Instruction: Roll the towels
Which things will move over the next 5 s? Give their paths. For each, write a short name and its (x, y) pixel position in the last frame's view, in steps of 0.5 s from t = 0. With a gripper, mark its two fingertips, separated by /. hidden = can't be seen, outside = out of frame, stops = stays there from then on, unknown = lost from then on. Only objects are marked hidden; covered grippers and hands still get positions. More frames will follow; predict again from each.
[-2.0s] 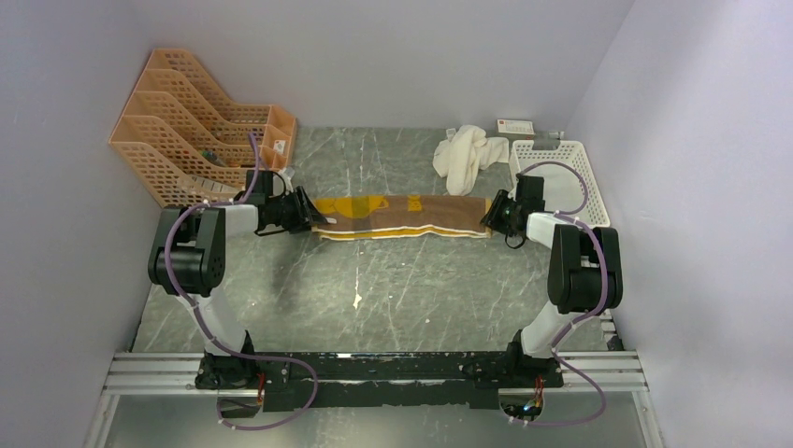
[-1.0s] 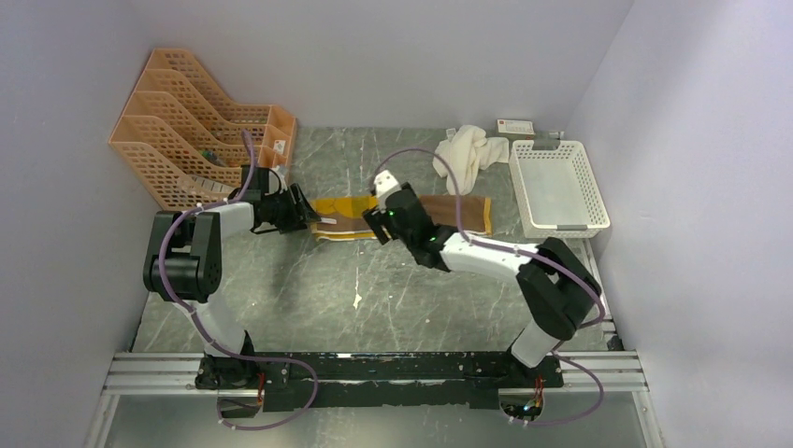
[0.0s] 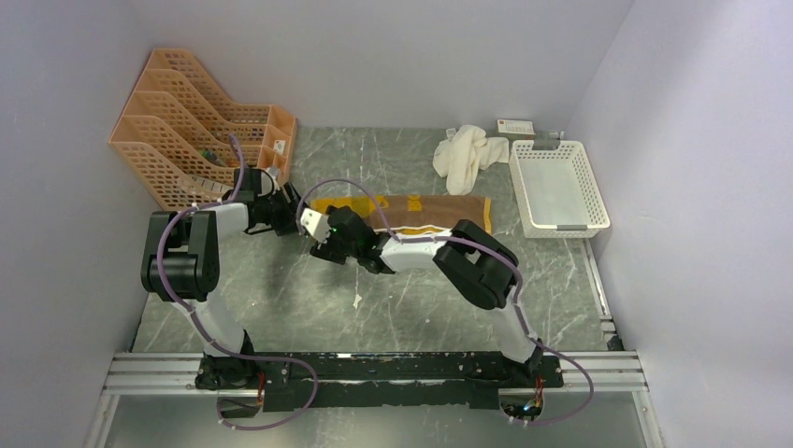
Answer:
robot's left gripper: (303, 226)/(317, 216) (302, 227)/(316, 216) (299, 227)/(312, 215) (299, 224)/(312, 211) (313, 220)/(324, 206) (322, 218)/(327, 203) (316, 222)/(321, 211) (314, 226)/(319, 217) (315, 225)/(323, 211) (317, 223)/(324, 209) (327, 213)/(334, 199)
robot's right gripper: (329, 246)/(340, 221) (327, 236)/(338, 214) (329, 233)/(331, 230) (330, 229)/(330, 228) (328, 223)/(328, 223) (327, 225)/(328, 224) (332, 226)/(333, 225) (333, 227)/(333, 226) (329, 232)/(330, 231) (331, 232)/(331, 231) (334, 224)/(335, 224)

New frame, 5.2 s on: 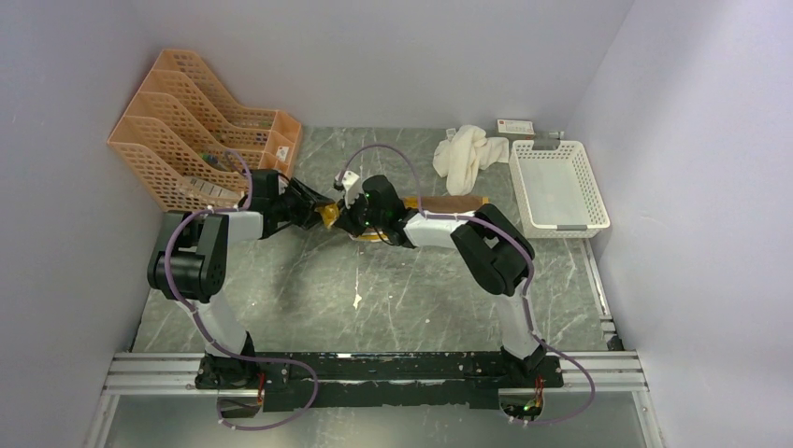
brown and yellow towel: (405, 217) (405, 217) (405, 217) (399, 216) (391, 211) (405, 213) (421, 217) (427, 218) stops
robot's left gripper: (327, 215)/(334, 201) (322, 213)/(328, 203) (325, 207)/(325, 207) (317, 190)/(317, 190) (309, 188)/(309, 188) (378, 186)/(378, 186) (431, 201)/(431, 201) (460, 215)/(460, 215) (466, 214)/(466, 214) (446, 212)/(446, 212) (440, 205)/(440, 205)
robot's right gripper: (336, 223)/(336, 223) (337, 225)/(337, 224) (337, 225)/(337, 224) (339, 226)/(356, 205) (396, 210)/(423, 197) (469, 182)/(508, 190) (488, 185)/(526, 199) stops

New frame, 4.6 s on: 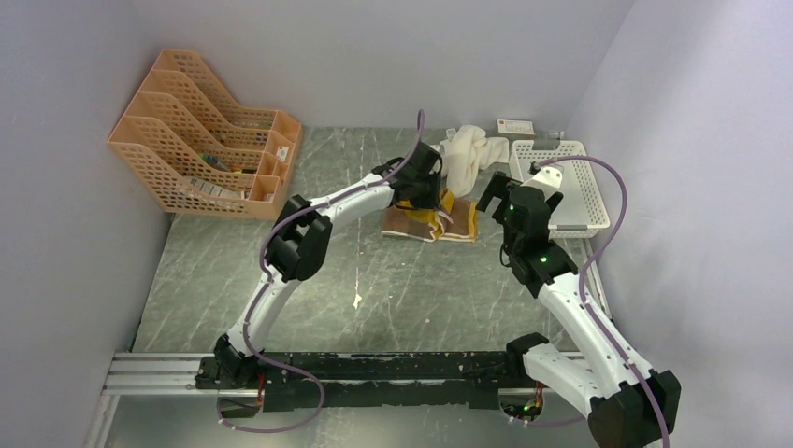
brown and yellow towel: (430, 219) (430, 219) (430, 220) (430, 221) (430, 221) (430, 220) (430, 219) (428, 220) (404, 233) (391, 229) (390, 224)
robot's left gripper: (442, 209)/(442, 209) (445, 204)/(445, 204) (464, 216)/(467, 217) (438, 213)/(464, 212) (367, 197)/(390, 194) (375, 204)/(392, 202) (387, 206)/(396, 204) (389, 218)/(389, 218) (378, 268)/(378, 268) (372, 250)/(372, 250) (358, 243)/(371, 218)
robot's right gripper: (490, 188)/(528, 202) (489, 189)/(527, 203) (490, 191)/(528, 205) (492, 197)/(530, 211) (460, 212)/(489, 220) (465, 216)/(479, 221) (467, 216)/(473, 218) (465, 208)/(467, 208) (411, 207)/(412, 207) (392, 191)/(397, 187) (409, 171)/(435, 153)

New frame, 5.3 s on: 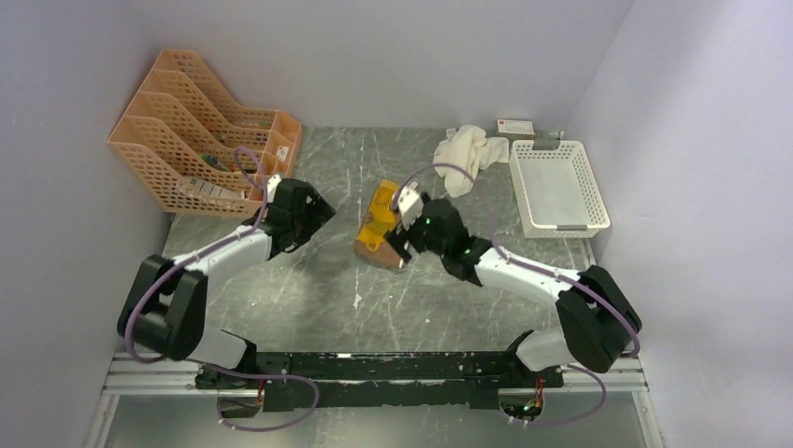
robot's left gripper: (313, 230)/(334, 210) (324, 246)/(346, 231) (322, 247)/(343, 232) (323, 249)/(343, 234) (328, 244)/(348, 231) (346, 240)/(364, 230) (361, 245)/(379, 234) (354, 249)/(373, 236) stops
robot's right gripper: (394, 238)/(418, 213) (369, 256)/(383, 232) (371, 265)/(379, 250) (372, 255)/(372, 253) (372, 256)/(373, 255) (379, 245)/(380, 245) (377, 247)/(378, 247) (376, 251)/(377, 251) stops

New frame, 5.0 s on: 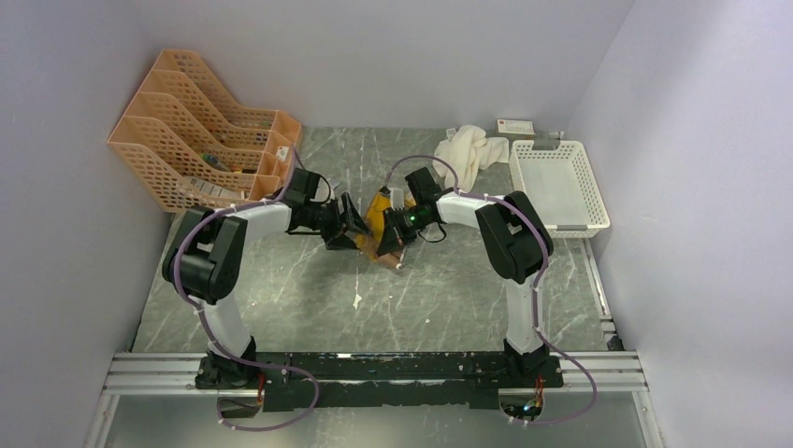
robot's left gripper: (357, 246)/(371, 233) (339, 218)/(360, 225) (366, 215)/(367, 238) (378, 236)/(375, 250) (376, 235)/(374, 254) (374, 232)/(373, 250) (373, 244)/(372, 255) (373, 253)/(373, 253) (370, 261)/(370, 261) stops
robot's right gripper: (380, 254)/(380, 253) (380, 254)/(381, 254) (379, 254)/(380, 254) (379, 254)/(380, 253) (379, 253)/(379, 253) (378, 253)/(379, 253) (378, 253)/(379, 253) (385, 250)/(385, 250) (382, 238)/(386, 235) (401, 228)/(413, 215) (383, 267)/(389, 237)

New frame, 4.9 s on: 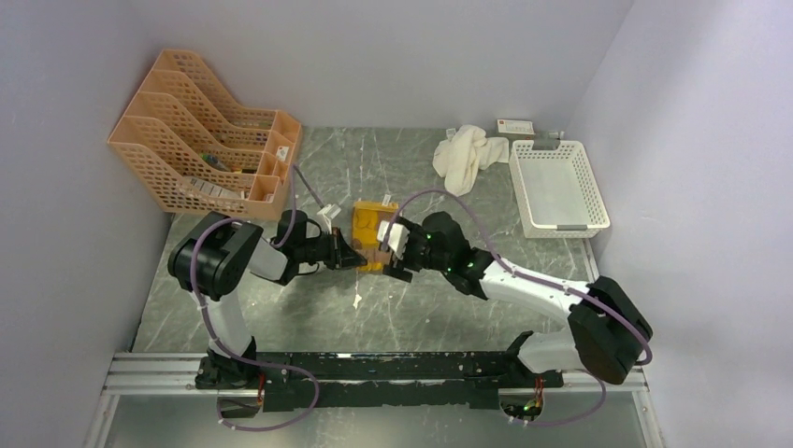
brown and yellow towel: (379, 239) (377, 238) (373, 238) (370, 238) (365, 242) stops
robot's left gripper: (367, 262)/(367, 262) (367, 264)/(367, 264) (365, 264)/(365, 264) (354, 257)/(364, 254) (319, 209)/(335, 213) (324, 223)/(334, 237) (337, 241)/(344, 253) (340, 249)/(347, 257) stops
robot's right gripper: (384, 264)/(392, 234) (384, 279)/(381, 252) (379, 265)/(376, 249) (373, 262)/(372, 260) (362, 261)/(361, 258) (361, 266)/(361, 264) (356, 266)/(356, 265) (357, 265)/(357, 264) (356, 264)/(360, 262) (370, 239)/(380, 224) (364, 274)/(371, 251)

